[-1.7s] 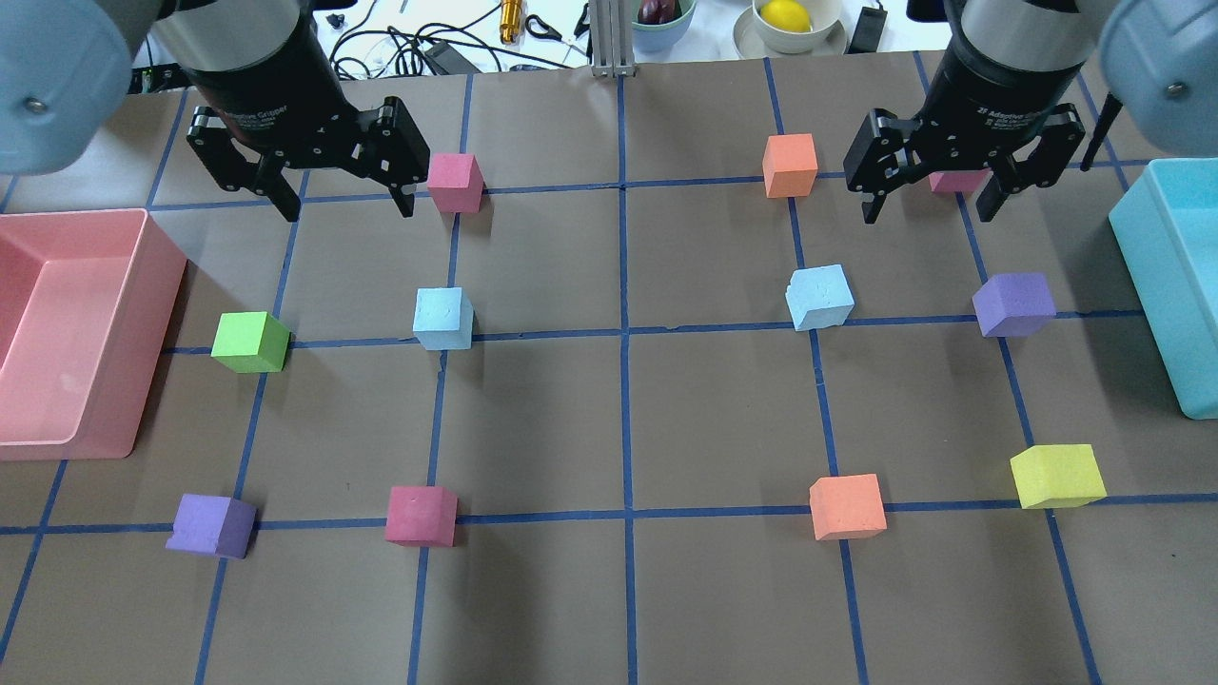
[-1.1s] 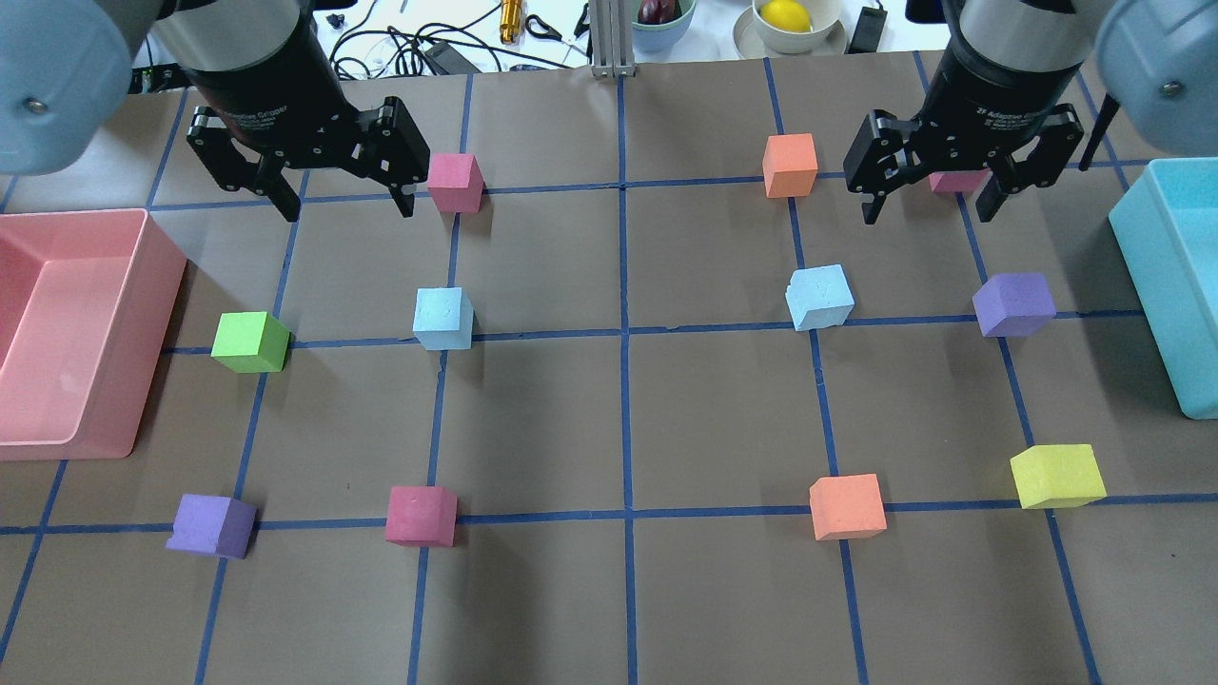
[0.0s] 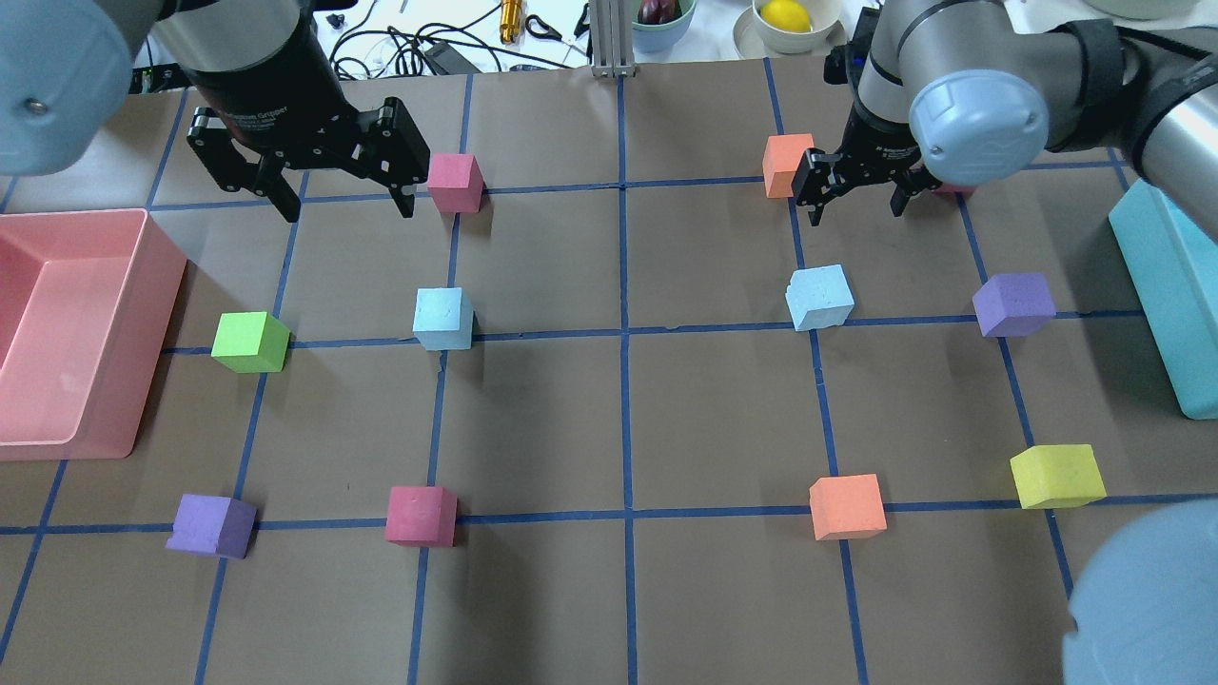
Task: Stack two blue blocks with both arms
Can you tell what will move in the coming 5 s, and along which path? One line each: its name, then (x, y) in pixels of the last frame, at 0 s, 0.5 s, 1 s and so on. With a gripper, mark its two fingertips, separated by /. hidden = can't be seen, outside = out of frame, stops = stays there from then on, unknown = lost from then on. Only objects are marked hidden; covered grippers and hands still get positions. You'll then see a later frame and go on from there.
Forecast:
light blue block: (818, 297) (818, 297) (818, 297) (824, 297) (775, 248) (720, 203) (667, 200) (625, 200) stops
light blue block: (443, 318) (443, 318) (443, 318) (443, 318) (443, 318) (443, 318) (443, 318) (442, 319) (437, 306) (442, 282) (477, 244)
robot's left gripper: (303, 215)/(407, 210) (303, 215)/(407, 210) (306, 215)/(409, 210) (329, 229)/(425, 225) (384, 274)/(463, 272) (406, 290)/(476, 292) (400, 314)/(465, 311) (412, 320)/(473, 314) (425, 313)/(462, 310) (421, 279)/(457, 276) (428, 229)/(464, 224)
robot's right gripper: (819, 218)/(895, 210) (804, 258)/(873, 250) (798, 285)/(864, 276) (798, 292)/(852, 285) (770, 235)/(811, 235) (701, 191)/(742, 191) (640, 180)/(676, 181) (611, 193)/(645, 194) (609, 200)/(643, 201) (607, 199)/(645, 200) (597, 190)/(657, 192)

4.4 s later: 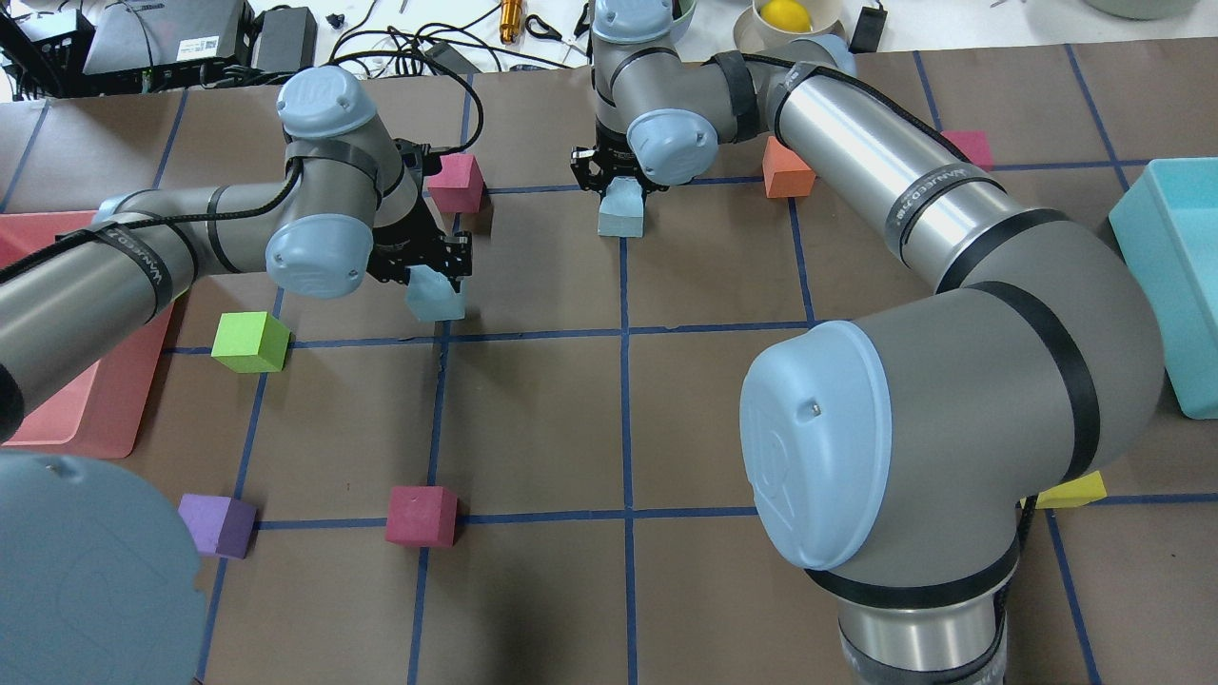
light blue block: (434, 291) (468, 253) (503, 216) (542, 185) (602, 184) (614, 183) stops
robot's left gripper: (422, 290)/(457, 287) (424, 241)/(460, 237) (465, 199)/(502, 195) (530, 181)/(567, 177) (585, 182)/(621, 181) (599, 181)/(634, 181) (599, 185)/(634, 185) (591, 183)/(644, 183) (570, 150)/(643, 150) (484, 123)/(579, 125) (449, 224)/(549, 222)
robot's right gripper: (608, 200)/(643, 201) (596, 192)/(657, 193) (617, 169)/(681, 172) (705, 141)/(778, 146) (819, 172)/(909, 178) (873, 243)/(973, 246) (880, 237)/(984, 241) stops

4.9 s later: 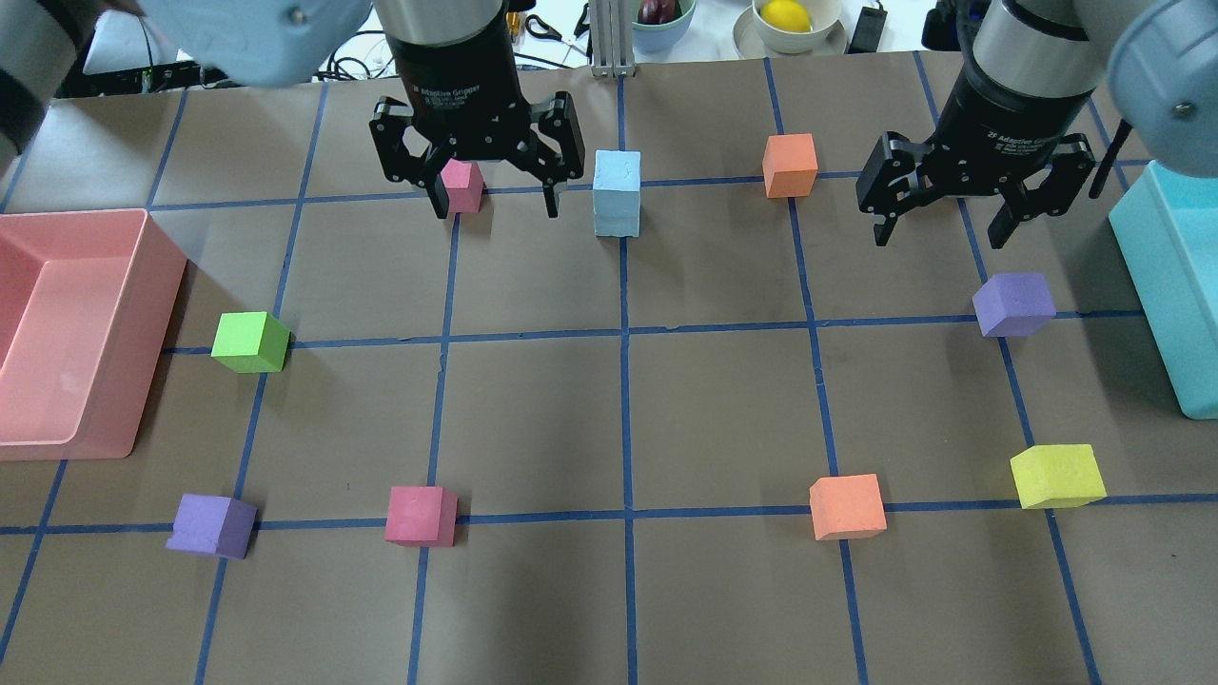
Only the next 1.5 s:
robot's left gripper: (450, 213)/(550, 211) (442, 287)/(537, 284) (350, 249)/(444, 247) (320, 228)/(417, 225)
robot's right gripper: (882, 237)/(987, 240) (883, 235)/(988, 238) (879, 231)/(984, 235) (846, 240)/(950, 238)

